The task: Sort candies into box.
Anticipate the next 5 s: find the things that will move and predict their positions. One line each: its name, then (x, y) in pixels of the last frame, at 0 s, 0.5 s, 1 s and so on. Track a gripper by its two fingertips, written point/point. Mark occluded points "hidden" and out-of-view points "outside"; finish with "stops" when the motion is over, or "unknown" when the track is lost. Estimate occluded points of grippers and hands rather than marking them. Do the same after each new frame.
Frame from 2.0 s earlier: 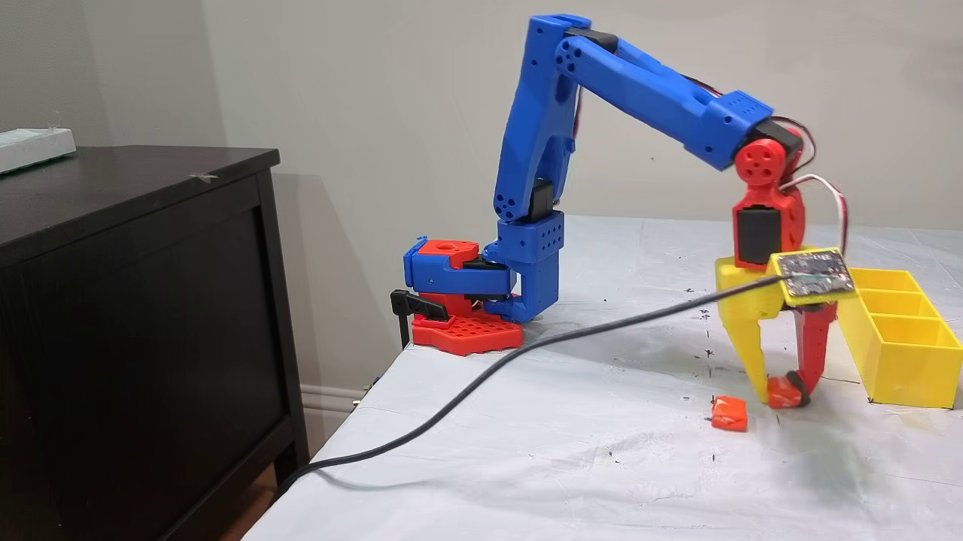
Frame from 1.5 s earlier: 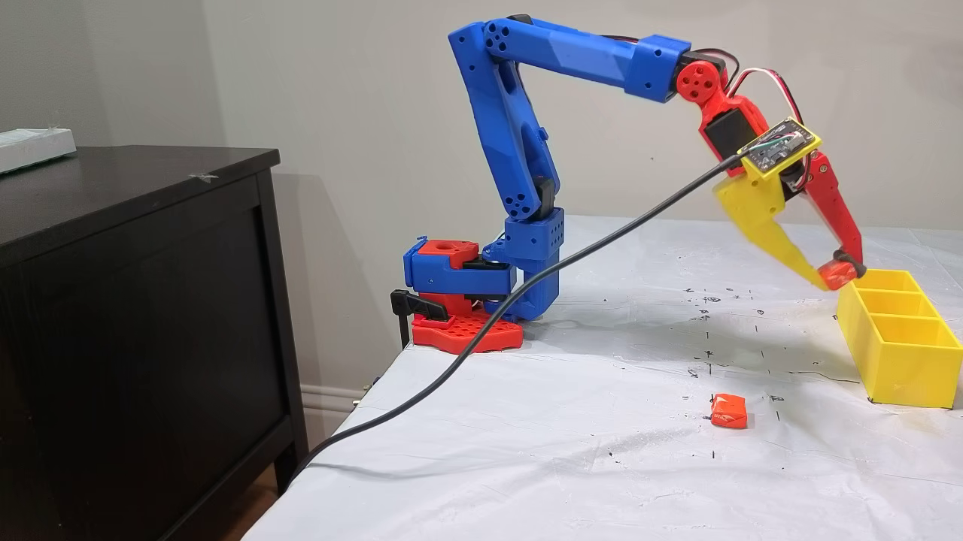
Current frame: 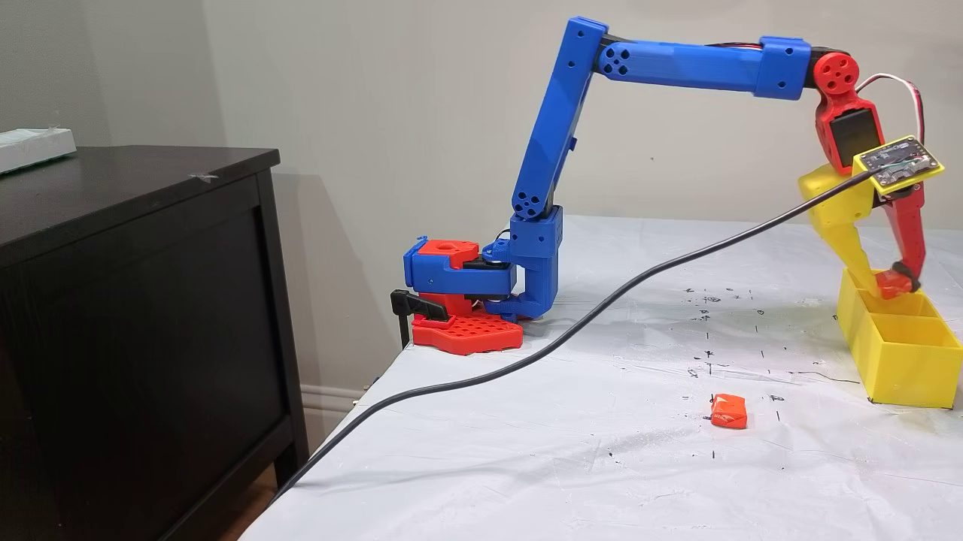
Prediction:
orange wrapped candy: (728, 412) (728, 412) (728, 412) (728, 412) (728, 412) (728, 412) (728, 412) (728, 412) (728, 412) (745, 413) (835, 329)
yellow and red gripper: (879, 296)/(912, 290) (874, 297)/(920, 288) (846, 303)/(882, 295) (801, 313)/(813, 310) (746, 359)/(758, 359) (680, 383)/(730, 386) (694, 393)/(759, 395) (706, 403)/(783, 403) (708, 415)/(774, 416) (726, 419)/(766, 417) (815, 339)/(851, 332)

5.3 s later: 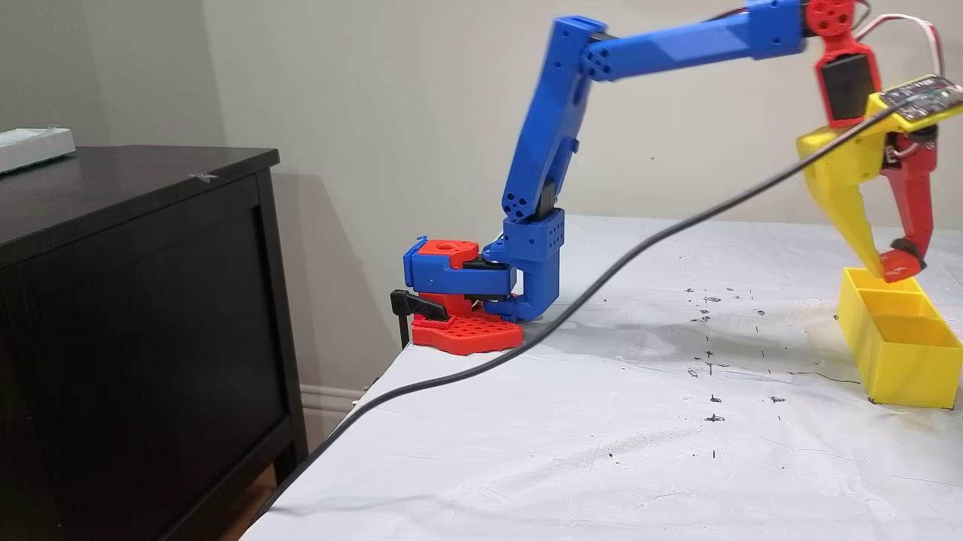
yellow and red gripper: (879, 278)/(916, 269) (894, 277)/(928, 269) (891, 281)/(927, 276) (883, 304)/(941, 300) (848, 292)/(898, 288) (807, 271)/(839, 266) (765, 249)/(781, 245) (709, 288)/(718, 284) (689, 316)/(696, 311) stops

